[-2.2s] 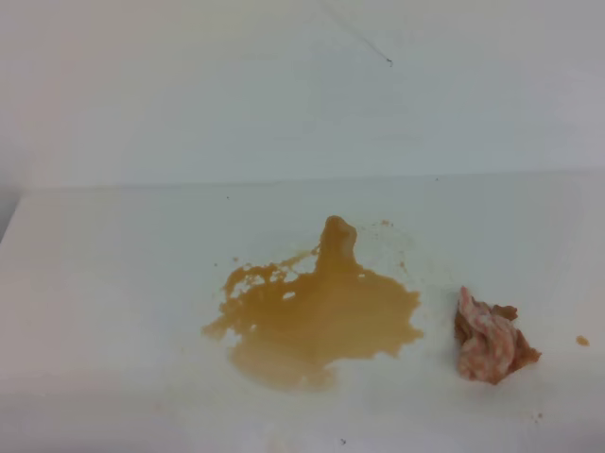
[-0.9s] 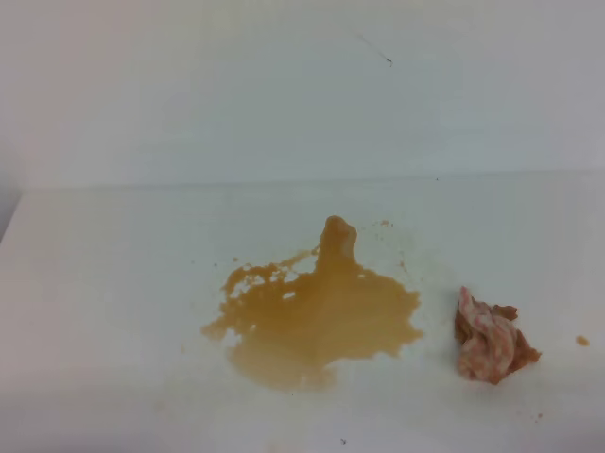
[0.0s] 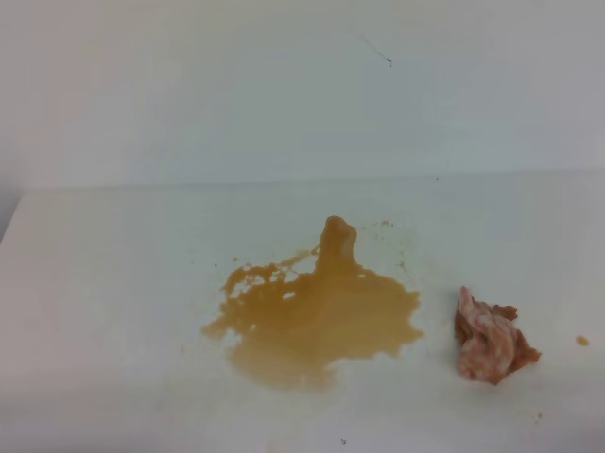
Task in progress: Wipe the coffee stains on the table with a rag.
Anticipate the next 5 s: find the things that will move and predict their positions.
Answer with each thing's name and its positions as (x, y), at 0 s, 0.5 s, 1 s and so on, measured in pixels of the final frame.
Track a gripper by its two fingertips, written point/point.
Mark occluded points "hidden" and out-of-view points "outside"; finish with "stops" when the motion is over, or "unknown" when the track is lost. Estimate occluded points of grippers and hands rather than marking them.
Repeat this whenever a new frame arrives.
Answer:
pink stained rag: (493, 338) (493, 338) (493, 338) (493, 338) (493, 338) (493, 338) (494, 339) (471, 287) (406, 218) (356, 219) (315, 253)
robot's right gripper: outside outside outside outside (585, 229)/(595, 226) (486, 261)/(546, 239) (469, 310)/(524, 287) (474, 273)/(484, 269) (417, 186)/(422, 184) (363, 210)/(367, 208) (318, 245)/(322, 243)

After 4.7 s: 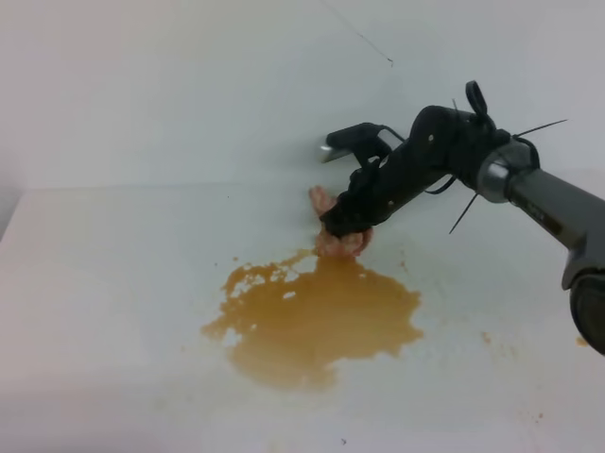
pink stained rag: (341, 227) (298, 270) (277, 304) (326, 215) (372, 229) (408, 291) (356, 333) (328, 353) (398, 228) (400, 251) (340, 269)
robot's right gripper: (346, 222)/(350, 220) (302, 265)/(306, 262) (289, 285)/(293, 282) (329, 198)/(334, 195) (378, 199)/(383, 195) (419, 266)/(424, 262) (369, 317)/(373, 313) (339, 323)/(343, 318) (403, 213)/(408, 209) (430, 249)/(435, 246) (354, 265)/(358, 261)

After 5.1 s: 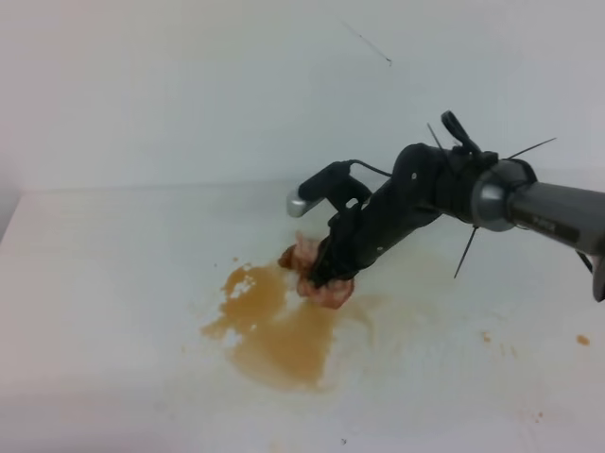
pink stained rag: (320, 273) (281, 311) (262, 273) (258, 257) (246, 312) (226, 331) (211, 340) (277, 340) (358, 301) (387, 298) (406, 299)
robot's right gripper: (335, 273)/(339, 270) (280, 318)/(283, 314) (273, 249)/(276, 244) (265, 234)/(268, 229) (250, 297)/(253, 292) (231, 328)/(234, 323) (208, 331)/(212, 327) (301, 326)/(305, 323) (366, 252)/(370, 249) (403, 203)/(408, 199) (412, 259)/(425, 250)

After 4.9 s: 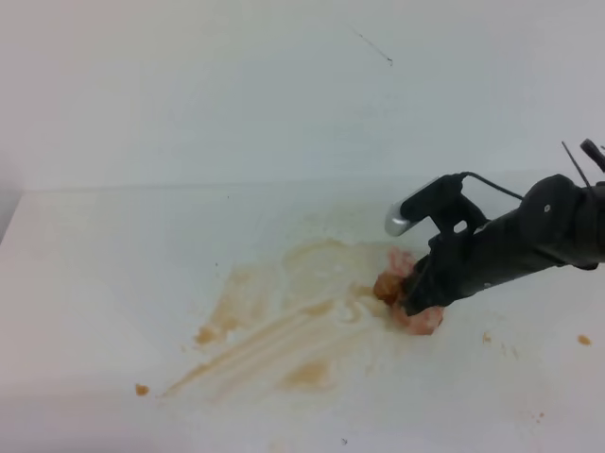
pink stained rag: (409, 294) (396, 314) (396, 314) (391, 307) (384, 297) (375, 308) (365, 324) (359, 333) (344, 348) (311, 378) (296, 362)
robot's right gripper: (420, 253)/(427, 247) (389, 268)/(421, 235) (399, 321)/(420, 290) (412, 318)/(438, 287) (398, 286)/(404, 280) (353, 267)/(355, 265) (367, 281)/(381, 260) (349, 301)/(372, 256) (363, 325)/(376, 294) (325, 354)/(327, 347) (296, 342)/(297, 337)

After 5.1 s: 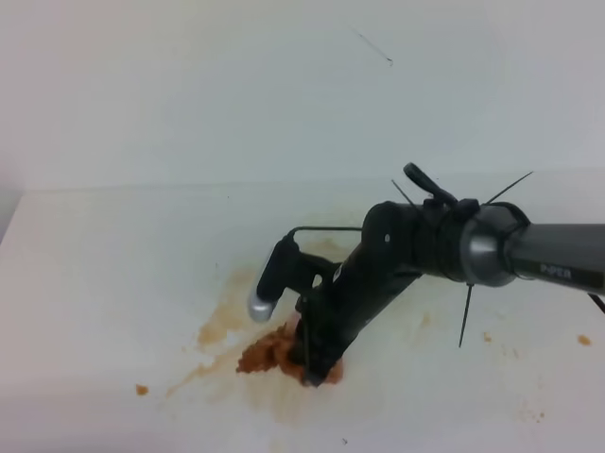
pink stained rag: (296, 352) (354, 264) (435, 245) (436, 220) (437, 195) (440, 193) (449, 279) (443, 323) (441, 329) stops
robot's right gripper: (301, 324)/(302, 320) (378, 246)/(379, 245) (415, 226)/(416, 225) (278, 279)/(279, 279) (306, 238)/(312, 227) (437, 167)/(449, 155) (446, 231)/(476, 208) (454, 188)/(475, 172) (526, 94)/(526, 94) (574, 62)/(575, 62) outside

